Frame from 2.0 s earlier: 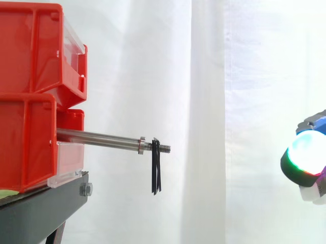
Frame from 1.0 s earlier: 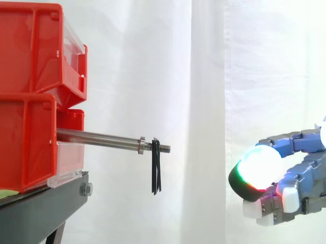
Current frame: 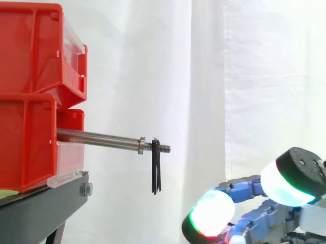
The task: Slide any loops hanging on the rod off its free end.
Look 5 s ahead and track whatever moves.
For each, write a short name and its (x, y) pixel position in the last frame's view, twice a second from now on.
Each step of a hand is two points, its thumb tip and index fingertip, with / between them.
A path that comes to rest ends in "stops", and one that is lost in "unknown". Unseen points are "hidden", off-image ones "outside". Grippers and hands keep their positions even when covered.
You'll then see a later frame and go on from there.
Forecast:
black rectangular loop: (158, 165) (158, 165) (158, 165) (158, 165) (159, 165) (159, 165) (160, 165) (160, 164) (160, 159) (170, 161) (186, 166)
black rectangular loop: (156, 166) (156, 166) (156, 166) (156, 166) (156, 166) (156, 166) (157, 166) (157, 165) (158, 158) (168, 161) (183, 168)
black rectangular loop: (154, 167) (154, 167) (154, 167) (154, 167) (154, 167) (154, 167) (154, 167) (154, 166) (156, 159) (166, 161) (181, 169)
robot hand with glowing fingertips: (266, 180)/(210, 227) (228, 209)/(178, 241) (208, 207)/(158, 241) (192, 198)/(141, 238) (179, 190)/(128, 232) (173, 183)/(133, 220) (168, 177)/(138, 208) (167, 171)/(141, 199) (169, 164)/(145, 190) (180, 162)/(158, 190) (197, 162)/(176, 197)

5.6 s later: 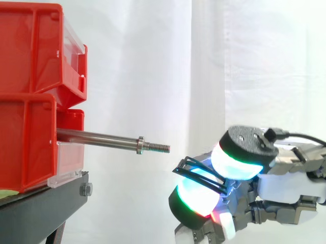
black rectangular loop: (205, 172) (213, 168) (219, 166) (224, 164) (217, 165) (216, 164) (215, 167) (216, 168) stops
black rectangular loop: (202, 177) (211, 174) (218, 170) (223, 167) (192, 208) hidden hidden hidden hidden hidden hidden
black rectangular loop: (200, 179) (210, 177) (218, 176) (223, 175) (190, 211) hidden hidden hidden hidden hidden hidden
robot hand with glowing fingertips: (216, 162)/(199, 204) (224, 156)/(207, 196) (228, 153)/(214, 190) (229, 155)/(218, 186) (233, 149)/(218, 186) (225, 152)/(218, 186) (224, 152)/(218, 187) (224, 154)/(219, 189) stops

